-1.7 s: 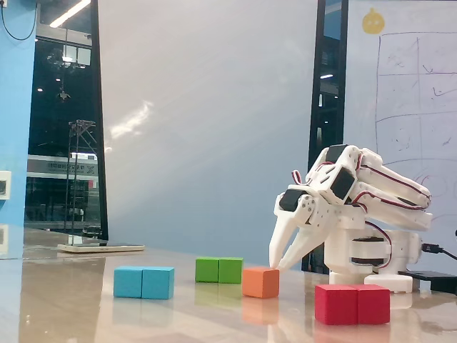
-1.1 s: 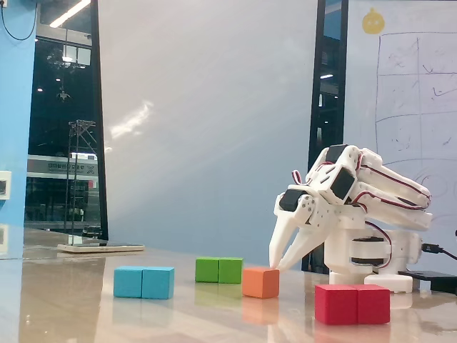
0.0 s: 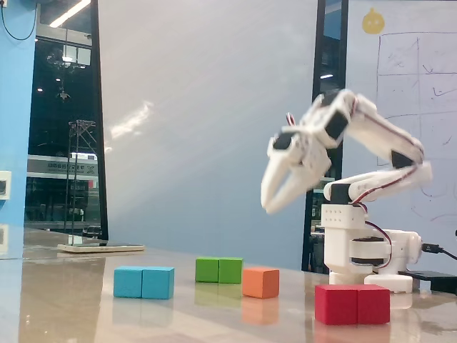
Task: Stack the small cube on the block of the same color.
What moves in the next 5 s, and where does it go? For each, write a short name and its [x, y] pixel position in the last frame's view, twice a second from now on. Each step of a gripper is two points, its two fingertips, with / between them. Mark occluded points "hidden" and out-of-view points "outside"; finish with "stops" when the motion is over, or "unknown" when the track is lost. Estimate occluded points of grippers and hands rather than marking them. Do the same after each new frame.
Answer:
gripper: [265, 207]/[265, 207] [243, 174]/[243, 174] [257, 189]/[257, 189] [240, 191]/[240, 191] [288, 192]/[288, 192] [259, 191]/[259, 191] [265, 191]/[265, 191] [268, 191]/[268, 191] [248, 195]/[248, 195] [271, 230]/[271, 230] [272, 250]/[272, 250]

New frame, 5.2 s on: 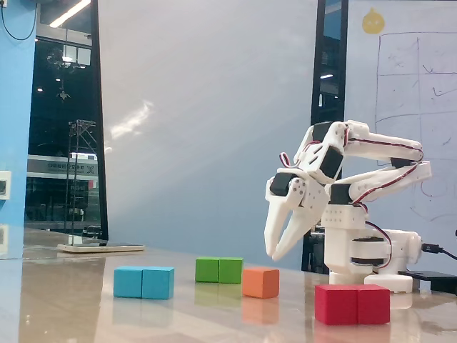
gripper: [272, 257]/[272, 257] [274, 267]/[274, 267] [275, 269]/[275, 269] [269, 256]/[269, 256] [273, 261]/[273, 261] stops

